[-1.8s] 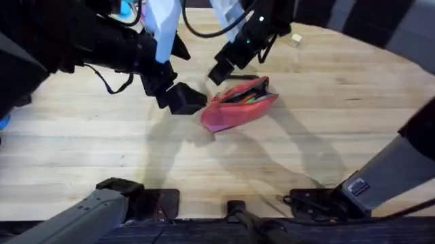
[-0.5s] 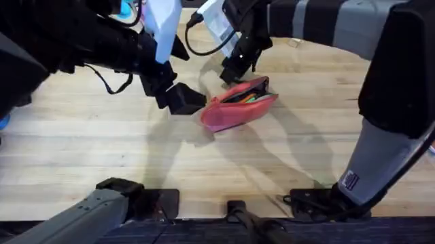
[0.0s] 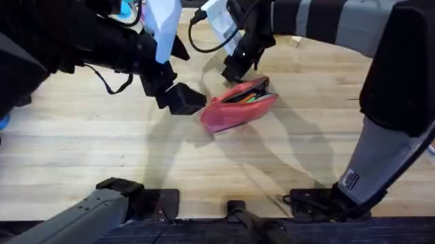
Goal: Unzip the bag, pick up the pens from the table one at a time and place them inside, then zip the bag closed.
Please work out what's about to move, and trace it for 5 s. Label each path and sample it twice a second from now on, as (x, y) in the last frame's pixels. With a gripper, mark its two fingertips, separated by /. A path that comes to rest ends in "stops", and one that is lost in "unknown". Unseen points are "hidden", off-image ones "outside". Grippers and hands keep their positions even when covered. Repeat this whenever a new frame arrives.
black pen: (239, 79) (242, 70) (252, 75) (262, 81) (264, 85) (256, 88) (247, 90) (242, 97) (237, 104) stops
robot's left gripper: (190, 59)/(205, 94) (190, 59)/(205, 94) (190, 59)/(205, 94) (190, 59)/(205, 94) (190, 59)/(205, 94) (186, 67)/(201, 101) (174, 70)/(188, 103) (174, 71)/(188, 105) (174, 73)/(188, 107) (175, 71)/(189, 105) (178, 72)/(192, 105)
robot's right gripper: (231, 76)/(231, 76) (237, 63)/(237, 63) (245, 40)/(245, 40) (252, 56)/(252, 56) (252, 85)/(252, 85) (245, 95)/(245, 95) (237, 91)/(237, 91) (234, 102)/(234, 102) (237, 118)/(224, 99) (235, 122)/(221, 96) (234, 114)/(226, 83)

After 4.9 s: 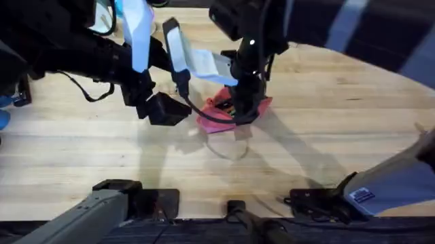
robot's left gripper: (177, 72)/(191, 105) (178, 71)/(192, 105) (163, 69)/(177, 102) (174, 86)/(184, 120) stops
robot's right gripper: (233, 117)/(225, 87) (242, 98)/(241, 65) (238, 80)/(243, 46) (235, 77)/(244, 45) (208, 84)/(232, 65) (193, 96)/(222, 79) (191, 93)/(225, 87) (191, 92)/(226, 86) (194, 90)/(228, 82) (189, 103)/(220, 93) (197, 103)/(213, 98)

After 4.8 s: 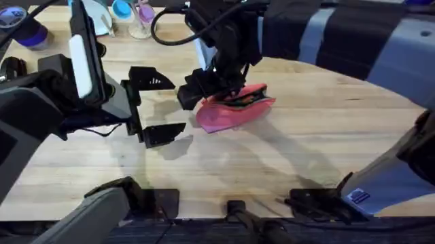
robot's left gripper: (175, 88)/(184, 122) (175, 88)/(184, 122) (175, 88)/(184, 122) (175, 88)/(184, 122) (176, 86)/(186, 121) (180, 87)/(190, 122) (190, 97)/(197, 126) (192, 94)/(198, 120) (201, 94)/(206, 120) (204, 106)/(204, 106) (205, 106)/(205, 107)
robot's right gripper: (191, 106)/(216, 97) (205, 100)/(209, 98) (207, 98)/(207, 98) (207, 96)/(208, 96) (208, 95)/(208, 95) (204, 86)/(205, 86) (201, 84)/(201, 84) (201, 84)/(201, 84) (201, 84)/(201, 84) (202, 86)/(202, 86) (225, 84)/(225, 84)

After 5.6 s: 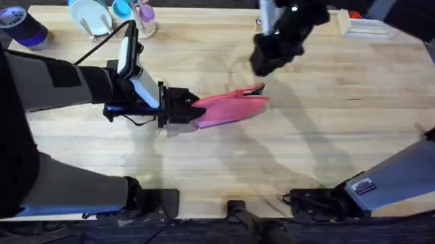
robot's right gripper: (259, 72)/(259, 72) (282, 80)/(282, 80) (285, 76)/(285, 76) (273, 54)/(307, 52) (257, 65)/(289, 53) (245, 88)/(260, 54) (248, 99)/(251, 61) (247, 97)/(248, 57) (247, 96)/(247, 56) (243, 104)/(238, 71) (240, 105)/(234, 76)

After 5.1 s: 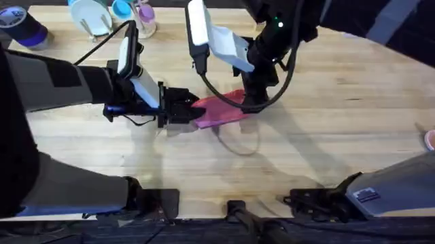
robot's left gripper: (204, 107)/(204, 107) (204, 107)/(205, 107) (204, 107)/(204, 107) (205, 107)/(205, 107) (205, 107)/(205, 107) (205, 107)/(205, 107) (205, 107)/(205, 107) (204, 107)/(204, 107) (204, 107)/(204, 107) (204, 106)/(204, 108) (202, 93)/(206, 120)
robot's right gripper: (239, 105)/(233, 77) (236, 97)/(234, 88) (236, 93)/(236, 93) (259, 94)/(259, 94) (279, 81)/(279, 81) (272, 89)/(272, 89) (267, 96)/(270, 90) (268, 87)/(275, 70) (270, 81)/(276, 59) (272, 73)/(280, 46) (293, 85)/(305, 52)

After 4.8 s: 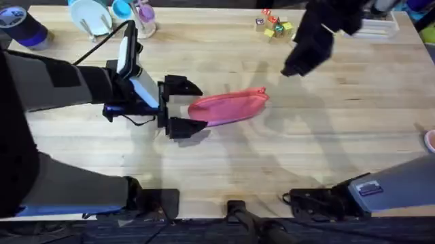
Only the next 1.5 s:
robot's left gripper: (202, 95)/(206, 120) (202, 92)/(206, 119) (180, 60)/(190, 90) (121, 39)/(159, 56)
robot's right gripper: (282, 69)/(294, 40) (303, 105)/(315, 67) (300, 101)/(313, 64) (272, 63)/(302, 47)

